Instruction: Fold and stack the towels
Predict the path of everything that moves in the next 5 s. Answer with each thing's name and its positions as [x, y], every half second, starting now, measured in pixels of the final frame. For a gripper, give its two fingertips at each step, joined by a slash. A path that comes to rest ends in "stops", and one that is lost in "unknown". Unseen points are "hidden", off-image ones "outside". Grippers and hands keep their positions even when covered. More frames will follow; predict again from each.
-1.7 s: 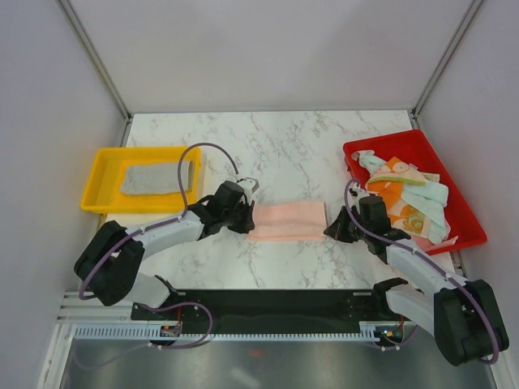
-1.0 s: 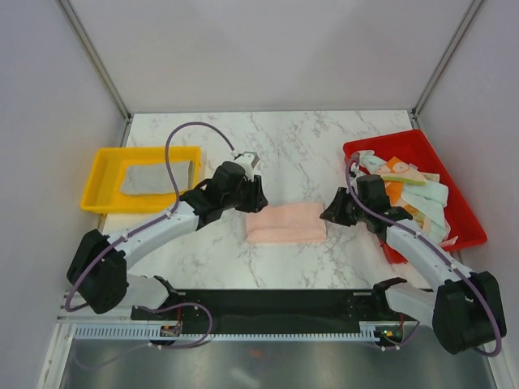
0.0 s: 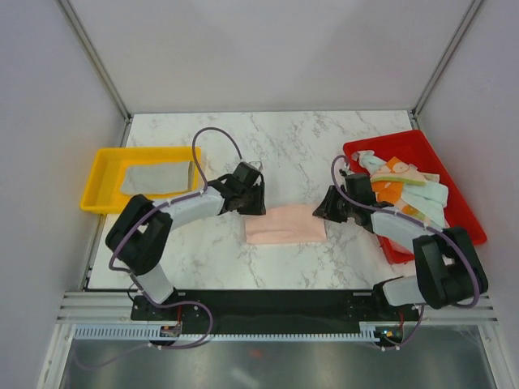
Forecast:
plain pink towel: [285, 224] [285, 221] [285, 219] [285, 220] [285, 220] [285, 220] [287, 218] [260, 196] [207, 183] [185, 167] [179, 166]
robot's left gripper: [257, 211]/[265, 211] [246, 204]/[258, 203] [260, 210]/[270, 211] [245, 232]/[256, 231] [239, 217]/[256, 214] [246, 220]/[260, 218] [256, 217]/[256, 217] [236, 185]/[236, 185] [181, 172]/[181, 172] [155, 159]/[155, 159] [148, 158]/[148, 158]
robot's right gripper: [314, 213]/[318, 214] [314, 210]/[319, 212] [313, 210]/[319, 211] [315, 227]/[321, 228] [310, 211]/[323, 213] [310, 205]/[326, 206] stops

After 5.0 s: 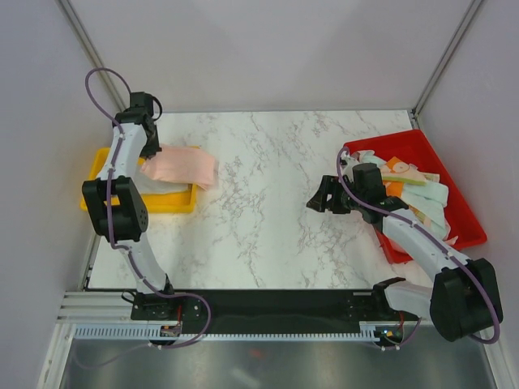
plain pink towel: [180, 166] [170, 168] [160, 169] [154, 170] stops
orange fox-print towel: [401, 197] [401, 197] [401, 197] [401, 197] [401, 197] [400, 194] [346, 192] [296, 230] [283, 243] stops
mint green towel: [413, 193] [413, 193] [413, 193] [413, 193] [413, 193] [412, 190] [406, 185] stops
robot's left gripper: [148, 158]/[148, 158] [134, 158]/[134, 158] [115, 164]/[132, 162] [169, 145]/[187, 141] [257, 180]/[275, 185] [254, 181]/[273, 186] [215, 160]/[237, 160] [204, 189]/[225, 183] [240, 178]/[257, 177] [302, 190]/[315, 196] [313, 193]/[323, 200]
robot's right gripper: [308, 204]/[323, 205] [307, 205]/[323, 206] [307, 206]/[323, 207] [314, 171]/[333, 175] [378, 157]/[397, 168] [390, 169]/[390, 169] [316, 160]/[316, 160] [248, 257]/[248, 257] [264, 235]/[282, 233] [315, 249]/[330, 259] [326, 249]/[339, 261]

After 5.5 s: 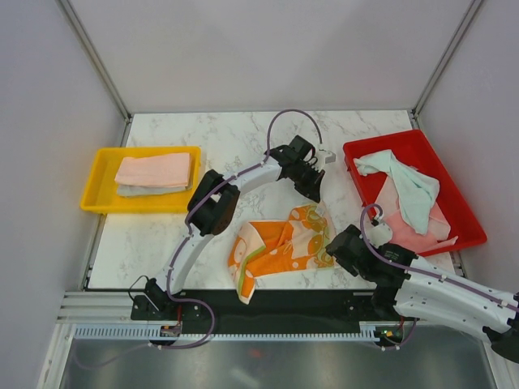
orange fox-print towel: [281, 246] [271, 238] [263, 236] [263, 236] [262, 236] [262, 233] [270, 224] [284, 221] [287, 212] [280, 196] [286, 192]
robot's left gripper: [319, 202]/[319, 202] [276, 183]/[276, 183] [248, 186]/[249, 186] [244, 184]/[255, 181] [254, 184]/[260, 183] [257, 186]/[257, 186] [251, 172]/[251, 172] [255, 176]/[255, 176] [255, 149]/[255, 149] [250, 128]/[250, 128] [251, 137]/[251, 137]
robot's right gripper: [327, 248]/[341, 259] [316, 222]/[331, 232] [298, 205]/[311, 210] [300, 210]/[312, 214] [301, 208]/[312, 212] [306, 205]/[306, 205] [317, 186]/[317, 186] [331, 182]/[331, 182] [334, 152]/[334, 152] [307, 135]/[307, 135] [320, 135]/[320, 135]

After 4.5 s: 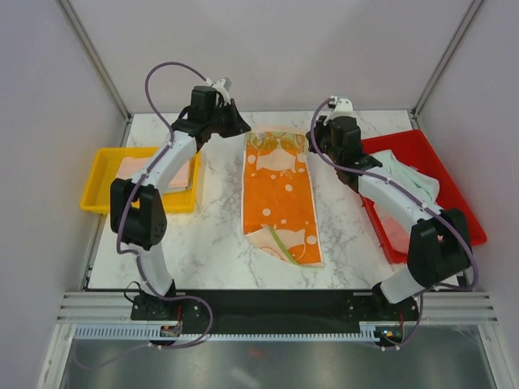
orange fox-print towel: [280, 195] [286, 192] [284, 202] [283, 194] [281, 190] [281, 200] [283, 213] [284, 219] stops
robot's left gripper: [250, 128]/[250, 128] [250, 140]/[250, 140] [253, 151]/[253, 151] [247, 122]/[247, 122] [248, 124]/[248, 124] [250, 147]/[250, 147] [254, 184]/[254, 184] [255, 201]/[255, 201] [252, 206]/[252, 206] [251, 219]/[251, 219] [246, 221]/[254, 223]
robot's right gripper: [308, 134]/[308, 134] [323, 138]/[323, 138] [341, 154]/[341, 154] [307, 120]/[307, 120] [302, 120]/[302, 120] [308, 141]/[308, 141] [317, 182]/[317, 182] [320, 195]/[320, 195] [322, 209]/[322, 209] [323, 216]/[323, 216] [325, 224]/[331, 225]

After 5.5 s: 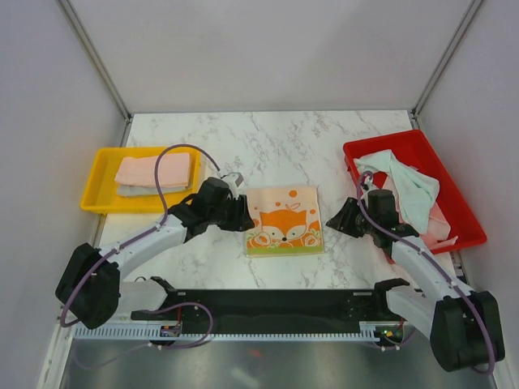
robot's left gripper: [243, 223]/[253, 224] [252, 194]/[259, 193] [247, 187]/[254, 185] [250, 183]/[258, 181] [250, 188]/[258, 186] [249, 179]/[258, 177] [248, 182]/[257, 180] [243, 176]/[254, 175] [243, 182]/[253, 182] [246, 184]/[253, 184] [246, 186]/[249, 186]
robot's right gripper: [327, 223]/[333, 226] [317, 225]/[321, 226] [314, 236]/[317, 237] [308, 190]/[309, 191] [313, 194]/[315, 194] [310, 180]/[313, 181] [310, 187]/[312, 187] [306, 174]/[317, 174] [310, 182]/[319, 180] [310, 186]/[317, 184] [312, 186]/[314, 186]

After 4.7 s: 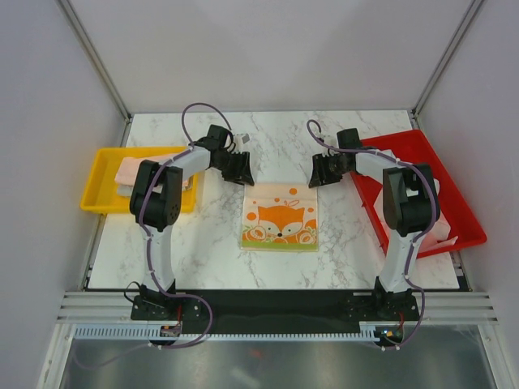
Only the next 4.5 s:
orange fox-print towel: [280, 217] [280, 217] [278, 207] [281, 204] [283, 202] [285, 206] [286, 211] [286, 216] stops
robot's left gripper: [245, 184]/[253, 184] [247, 187]/[247, 187] [245, 174]/[245, 174] [246, 175]/[246, 175] [245, 172]/[245, 172] [248, 182]/[248, 182] [248, 200]/[248, 200] [249, 216]/[249, 216] [241, 215]/[250, 216] [254, 221]/[262, 220]
robot's right gripper: [310, 186]/[318, 184] [312, 186]/[312, 186] [312, 175]/[312, 175] [316, 166]/[316, 166] [320, 166]/[320, 166] [323, 175]/[323, 175] [322, 193]/[322, 193] [324, 218]/[324, 218] [325, 230]/[332, 231] [314, 217]/[320, 219]

